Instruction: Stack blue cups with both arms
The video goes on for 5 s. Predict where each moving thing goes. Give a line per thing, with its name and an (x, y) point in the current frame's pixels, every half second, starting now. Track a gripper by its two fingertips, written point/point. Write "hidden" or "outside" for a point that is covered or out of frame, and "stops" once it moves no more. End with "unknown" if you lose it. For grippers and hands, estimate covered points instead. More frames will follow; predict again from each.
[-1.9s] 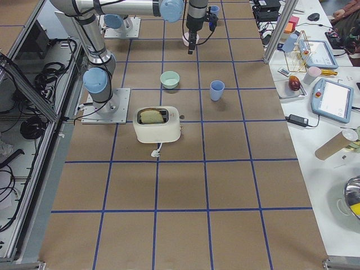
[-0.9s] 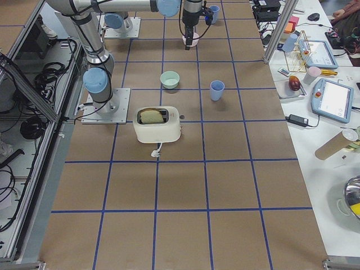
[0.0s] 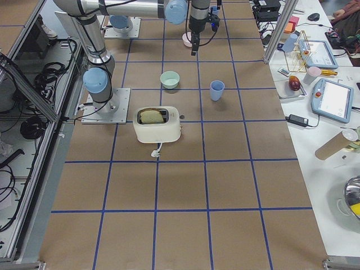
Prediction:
blue cup: (217, 91) (217, 91) (217, 91) (217, 91) (216, 91) (215, 91) (214, 91) (214, 92) (214, 89) (215, 86) (212, 76)
blue cup: (214, 15) (214, 15) (214, 15) (213, 13) (210, 13) (205, 23) (199, 37) (193, 51) hidden hidden hidden
robot's left gripper: (218, 3)/(218, 10) (215, 6)/(215, 13) (212, 10)/(213, 14) (213, 10)/(213, 11) (211, 8)/(211, 8) (203, 27)/(203, 28) (195, 45)/(195, 45) (194, 51)/(194, 51) (193, 53)/(193, 54) (193, 54)/(193, 55) (198, 36)/(201, 44)
robot's right gripper: (193, 44)/(193, 55) (211, 60)/(212, 71) (219, 71)/(221, 82) (220, 79)/(222, 90) (218, 85)/(220, 96) (216, 87)/(217, 99) (214, 90)/(215, 99) (214, 95)/(214, 96) (215, 93)/(216, 94) (216, 90)/(216, 91) (216, 88)/(216, 89)

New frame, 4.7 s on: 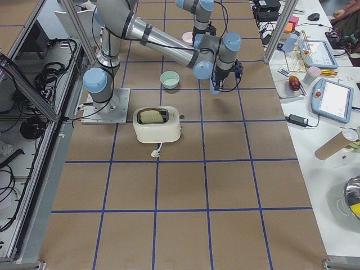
blue cup: (215, 85) (208, 68) (201, 52) (198, 44) (195, 39) (194, 40) (194, 42) (193, 46) stops
robot's left gripper: (193, 50)/(195, 55) (203, 17)/(208, 24) outside outside outside outside stops
robot's right gripper: (216, 89)/(216, 90) (214, 83)/(214, 83) (203, 58)/(203, 58) (195, 45)/(195, 46) (194, 43)/(194, 44) (194, 44)/(194, 44) (194, 45)/(194, 45) (194, 44)/(194, 47) (197, 40)/(196, 48) (205, 38)/(205, 47) (207, 36)/(206, 46)

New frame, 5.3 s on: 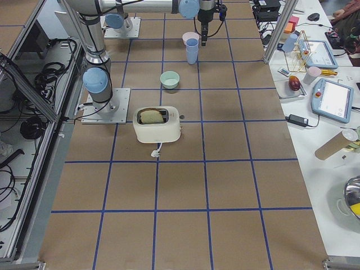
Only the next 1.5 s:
robot's right gripper: (203, 35)/(203, 46) (200, 34)/(200, 45) (199, 33)/(199, 43) (196, 35)/(195, 46)

